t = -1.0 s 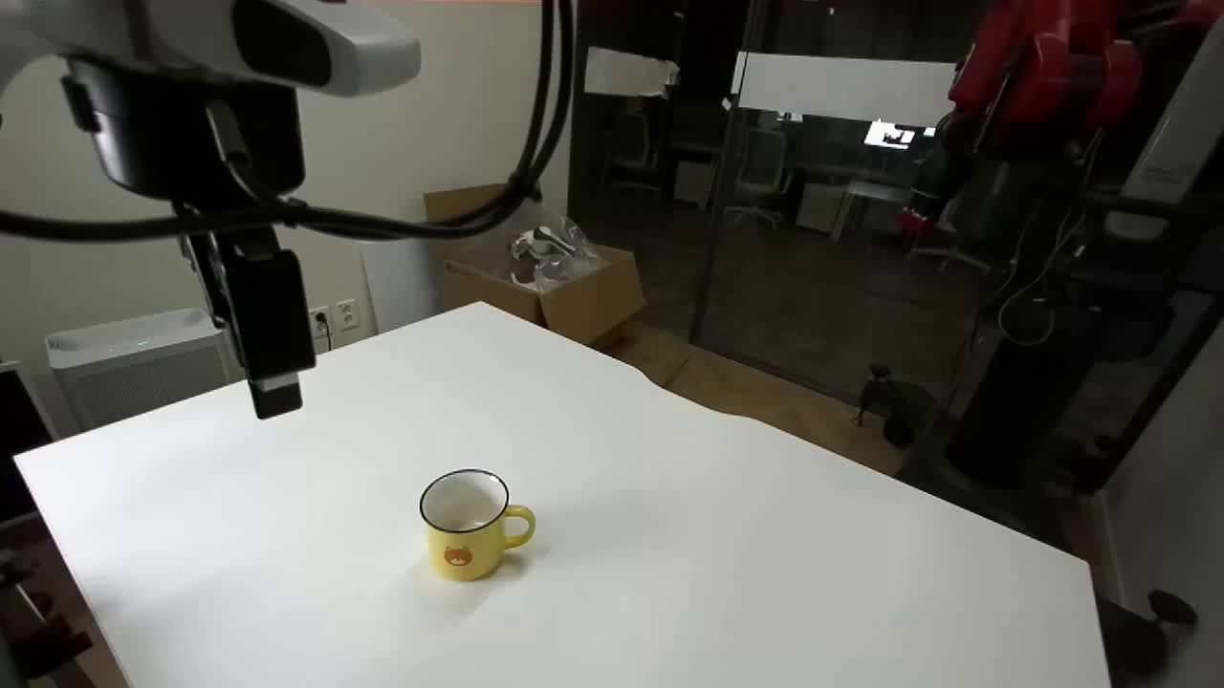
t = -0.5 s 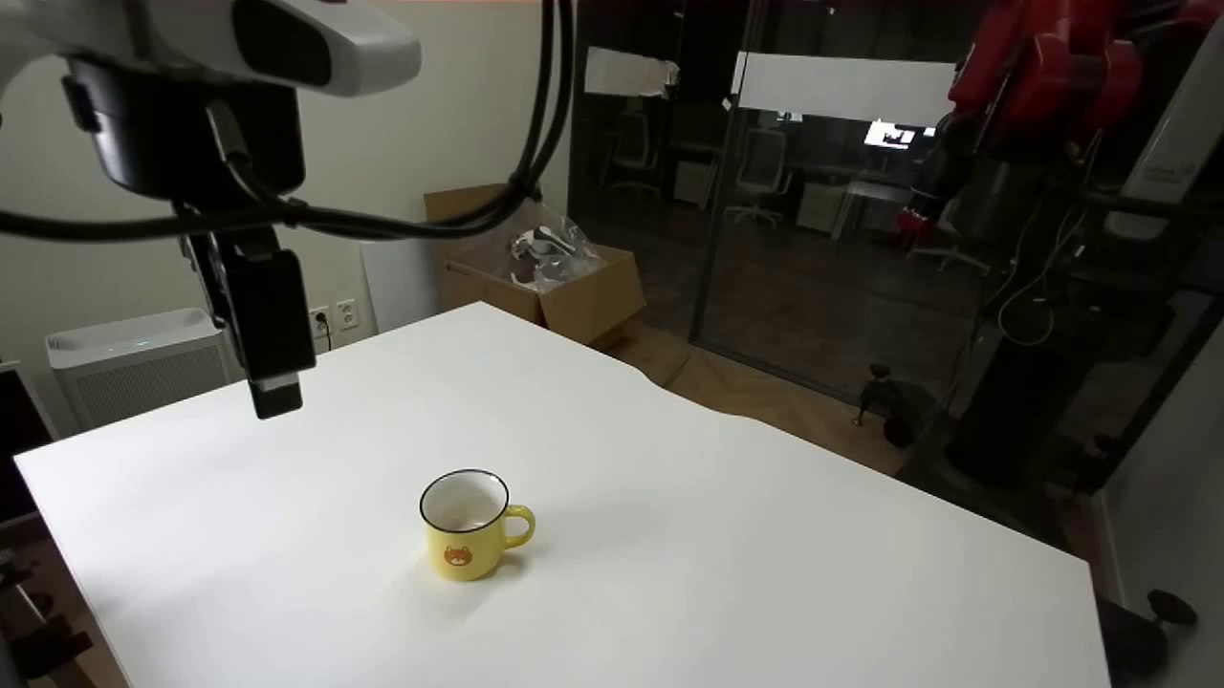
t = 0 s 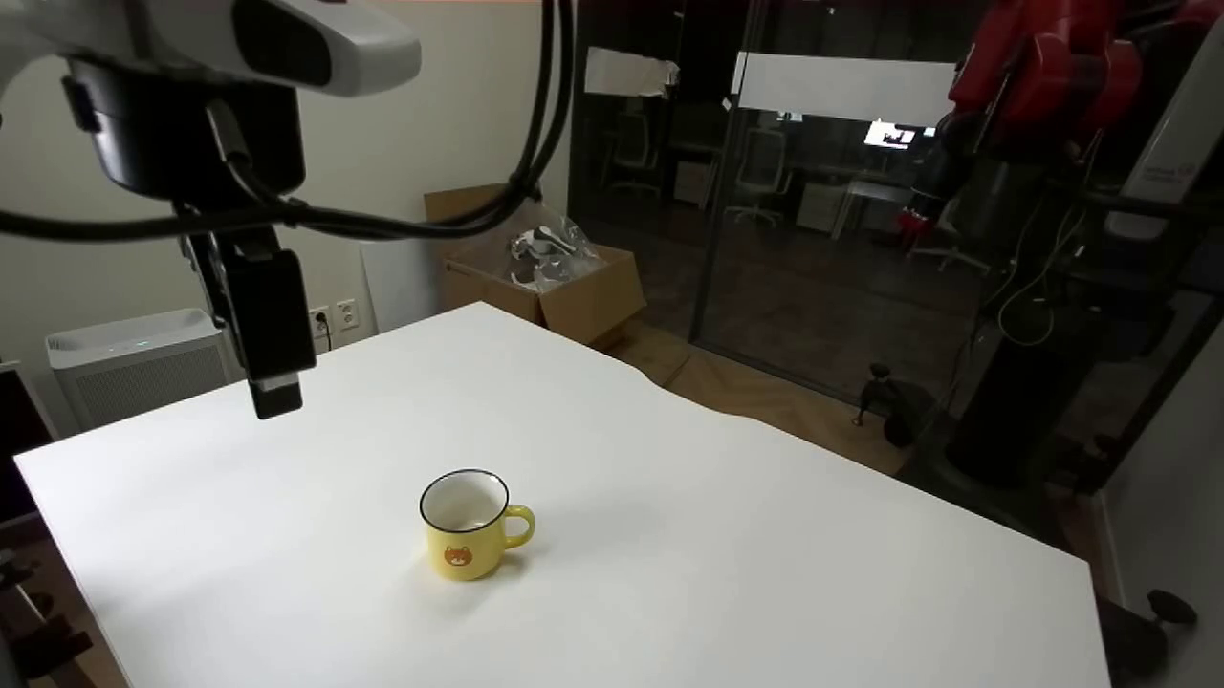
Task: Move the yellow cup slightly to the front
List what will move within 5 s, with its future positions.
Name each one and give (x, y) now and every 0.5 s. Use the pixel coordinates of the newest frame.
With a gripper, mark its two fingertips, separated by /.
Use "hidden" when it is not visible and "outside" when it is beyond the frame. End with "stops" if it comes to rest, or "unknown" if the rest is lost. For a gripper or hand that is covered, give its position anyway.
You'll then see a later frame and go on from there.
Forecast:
gripper: (281, 406)/(239, 324) (317, 394)/(265, 322) (388, 432)/(301, 383) (450, 388)/(370, 354) (592, 396)/(515, 386) (603, 393)/(525, 387) (577, 386)/(497, 389) (540, 405)/(460, 405) (480, 423)/(397, 418) (484, 455)/(399, 449) (491, 479)/(407, 472)

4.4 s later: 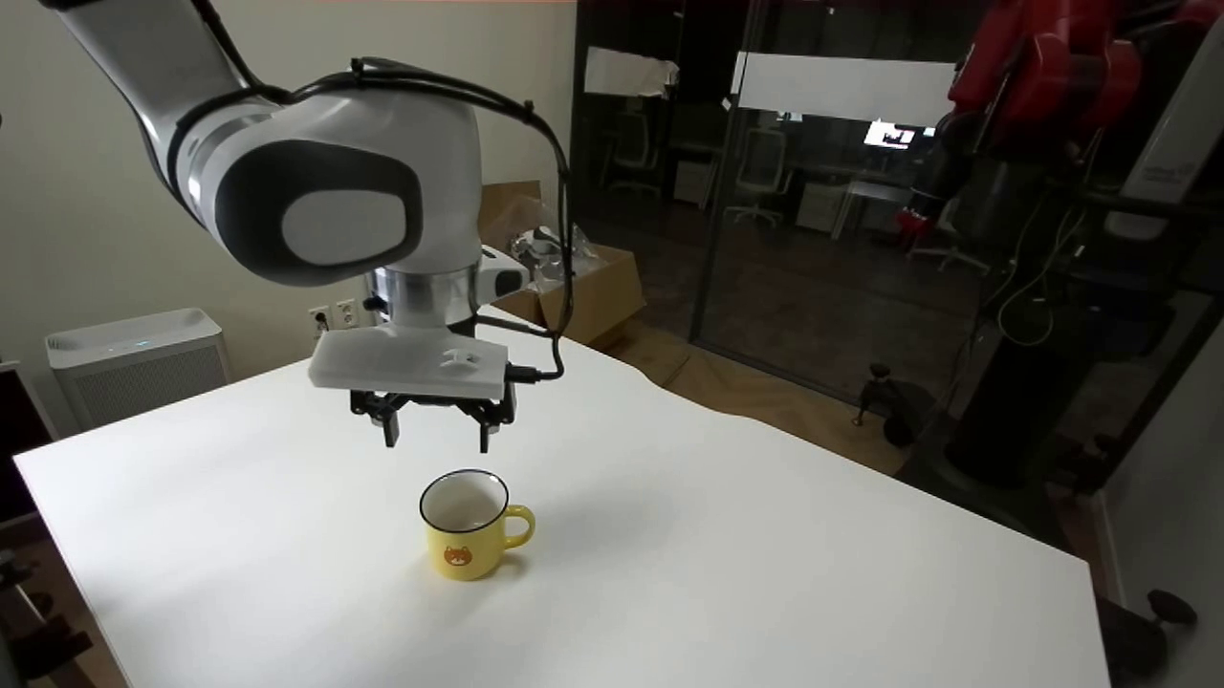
yellow cup: (471, 524) (471, 524) (471, 524) (471, 524) (471, 524) (471, 524) (486, 518) (499, 508) (495, 501) (520, 482) (572, 473)
gripper: (482, 443)/(398, 437) (491, 480)/(407, 473) (511, 483)/(429, 474) (562, 503)/(481, 494) (561, 498)/(480, 495) (570, 486)/(496, 492) (558, 493)/(506, 499) (537, 494)/(522, 496) (530, 492)/(523, 493) (538, 484)/(531, 484) (608, 479)/(602, 477)

